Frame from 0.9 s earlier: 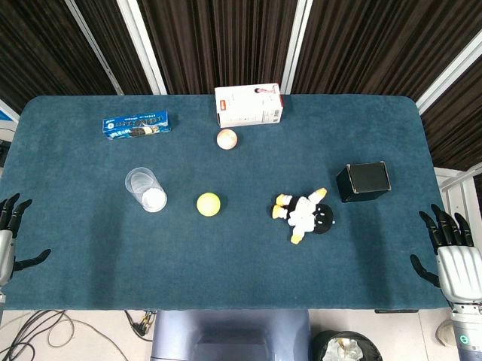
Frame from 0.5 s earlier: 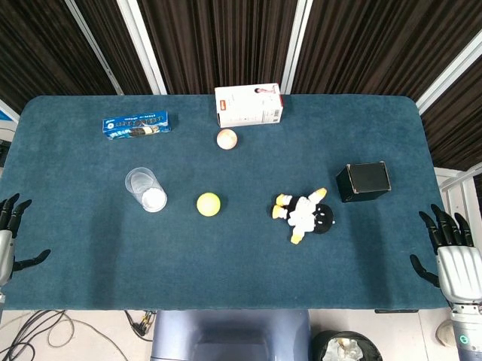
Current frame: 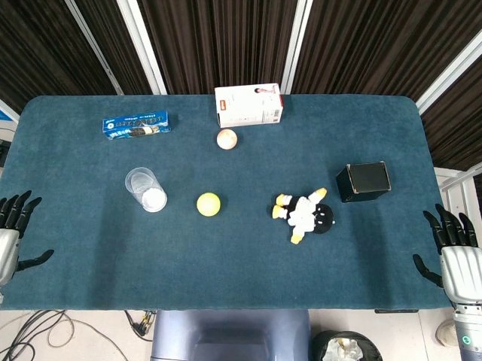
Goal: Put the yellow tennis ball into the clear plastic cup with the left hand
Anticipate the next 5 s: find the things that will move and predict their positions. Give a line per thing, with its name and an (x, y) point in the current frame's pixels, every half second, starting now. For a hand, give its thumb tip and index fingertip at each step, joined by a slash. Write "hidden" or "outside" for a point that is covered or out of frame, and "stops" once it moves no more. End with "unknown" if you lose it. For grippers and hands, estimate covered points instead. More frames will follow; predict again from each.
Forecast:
yellow tennis ball: (209, 204) (209, 204) (209, 204) (209, 204) (209, 204) (209, 204) (209, 204) (212, 205) (213, 197) (187, 171) (133, 158)
left hand: (53, 250)/(41, 198) (98, 228)/(107, 175) (143, 216)/(168, 165) (174, 221)/(202, 178) (190, 222)/(214, 182) (202, 223)/(223, 187) (212, 222)/(229, 193) (218, 218)/(230, 197) (221, 210)/(231, 189) (195, 185)/(205, 162) (144, 170)/(151, 147)

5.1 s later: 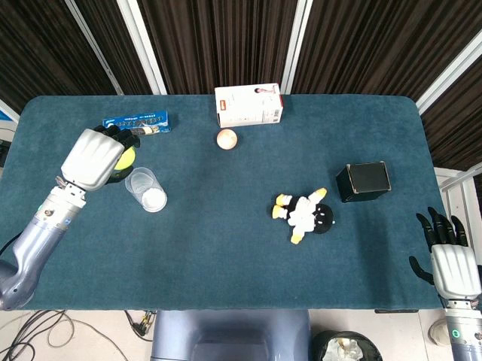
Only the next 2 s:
yellow tennis ball: (121, 156) (126, 168) (135, 180) (153, 196) (153, 196)
left hand: (133, 168)/(139, 145) (136, 179)/(143, 159) (140, 189)/(150, 166) (135, 195)/(147, 162) (117, 202)/(122, 150)
right hand: (410, 257)/(417, 214) (416, 256)/(423, 212) stops

